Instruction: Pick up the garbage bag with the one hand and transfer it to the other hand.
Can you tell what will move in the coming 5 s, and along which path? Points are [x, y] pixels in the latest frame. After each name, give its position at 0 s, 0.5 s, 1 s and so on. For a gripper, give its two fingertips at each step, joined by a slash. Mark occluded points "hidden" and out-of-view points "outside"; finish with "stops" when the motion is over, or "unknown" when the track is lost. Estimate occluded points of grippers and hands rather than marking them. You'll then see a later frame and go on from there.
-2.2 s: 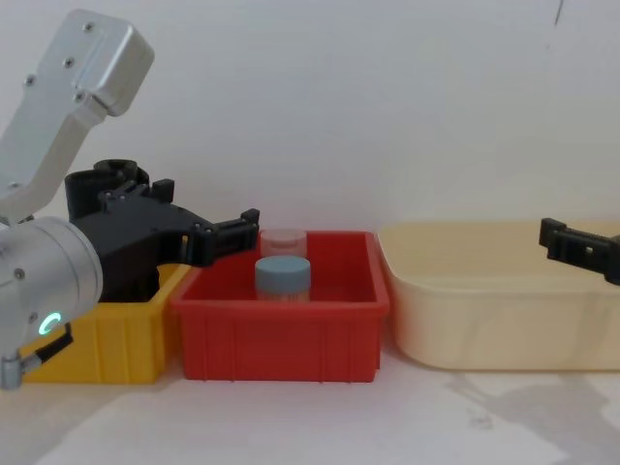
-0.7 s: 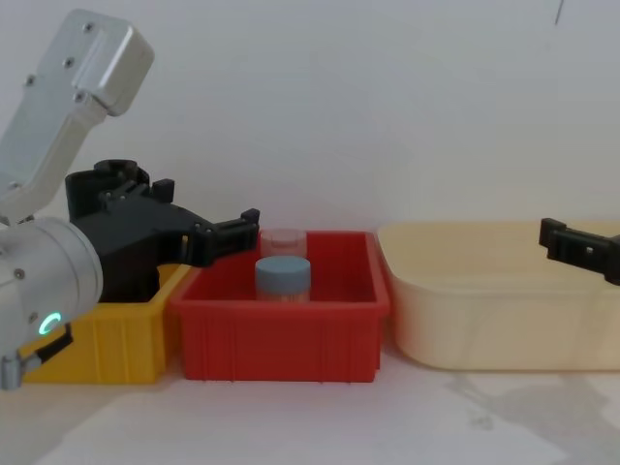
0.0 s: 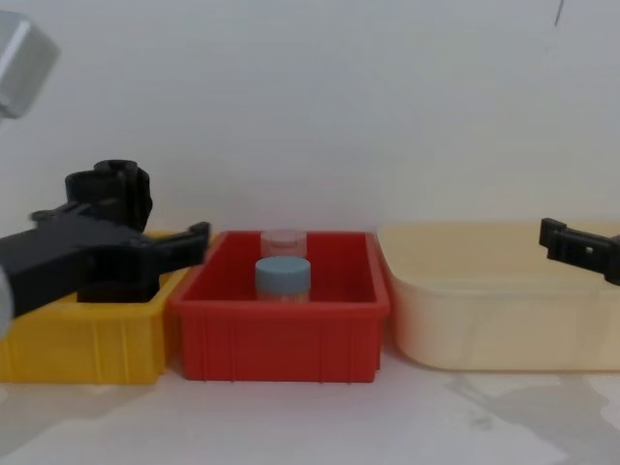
black garbage bag roll: [105, 255] [105, 255] [105, 255] [104, 254] [101, 253] [126, 199] [158, 131] [221, 73] [290, 47] [335, 61] [340, 62]
robot's left gripper: [129, 205]/[212, 233] [54, 201]/[139, 220] [42, 193]/[123, 208] [60, 197]/[135, 211] [81, 201]/[138, 212] [96, 201]/[130, 207] [135, 108]/[163, 113] outside outside outside outside
robot's right gripper: [545, 225]/outside [545, 226]/outside [544, 225]/outside [544, 225]/outside [545, 226]/outside [545, 225]/outside [545, 225]/outside [545, 226]/outside [544, 225]/outside [502, 190]/[583, 175] [414, 163]/[490, 150]

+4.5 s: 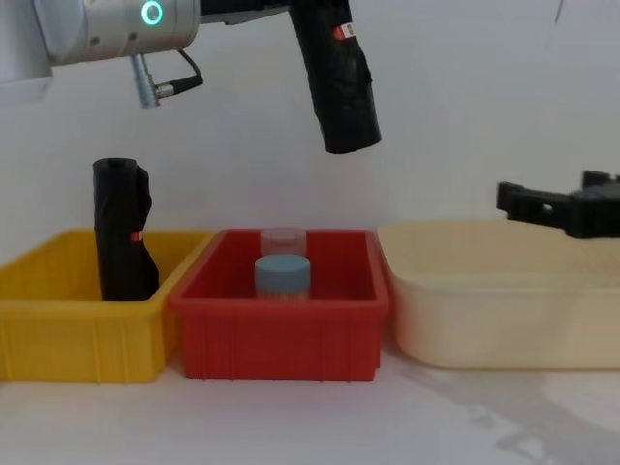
black garbage bag roll: [335, 61] [340, 62] [345, 62] [349, 63] [350, 63] [350, 62] [351, 62] [355, 62] [382, 70] [438, 98] [492, 150]
robot's right gripper: [502, 190]/[583, 175] [414, 163]/[490, 150] [375, 139]/[450, 124] [342, 128]/[417, 112] [315, 117]/[390, 101] [316, 106]/[386, 89] [327, 99]/[371, 88] [328, 98]/[372, 86] [345, 103]/[389, 98] [414, 125]/[457, 127] [474, 158]/[517, 161]

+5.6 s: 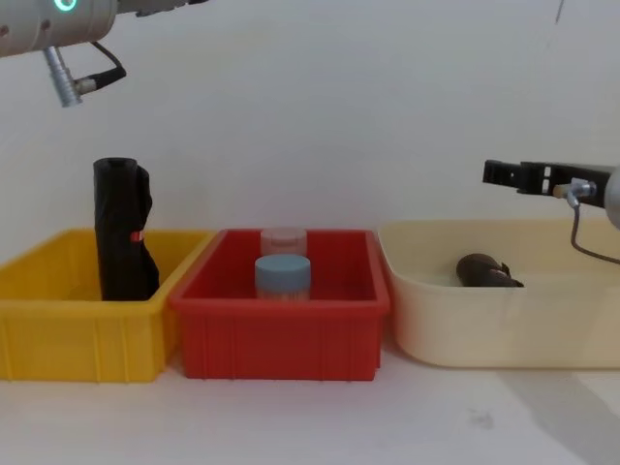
toothpick jar with blue lid: [283, 298] [283, 298] [283, 298] [283, 298] [283, 298] [283, 298] [283, 298] [283, 298] [284, 298] [302, 264] [359, 204]
robot's right gripper: [489, 165]/[565, 166] [465, 149]/[541, 144] [370, 177]/[444, 160] [253, 222]/[330, 198] [223, 223]/[303, 207] [228, 227]/[306, 216] [232, 251]/[307, 237] [236, 270]/[309, 254] [249, 272]/[297, 262] [262, 243]/[310, 236] [327, 137]/[374, 141]

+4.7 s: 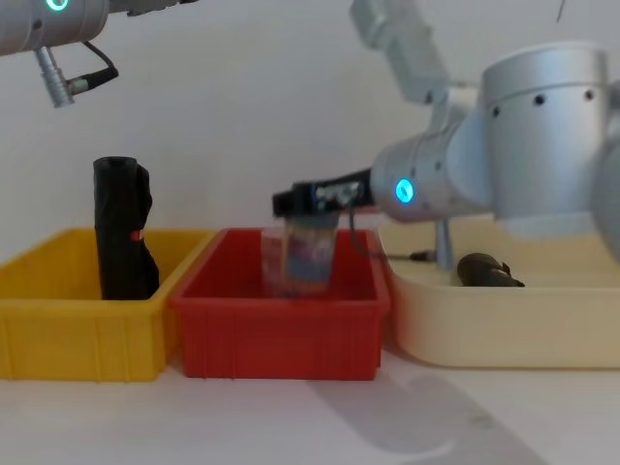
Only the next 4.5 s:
toothpick jar with blue lid: [310, 248] [391, 175] [428, 174] [436, 220] [444, 266] [448, 285] stops
robot's left gripper: outside outside outside outside [208, 23]/outside [212, 62]/[284, 37] [212, 73]/[284, 48] stops
robot's right gripper: [278, 206]/[326, 203] [371, 102]/[418, 111] [434, 105]/[494, 123] [453, 110]/[528, 124] [445, 131]/[527, 129] [419, 149]/[504, 136] [410, 156]/[496, 140] stops

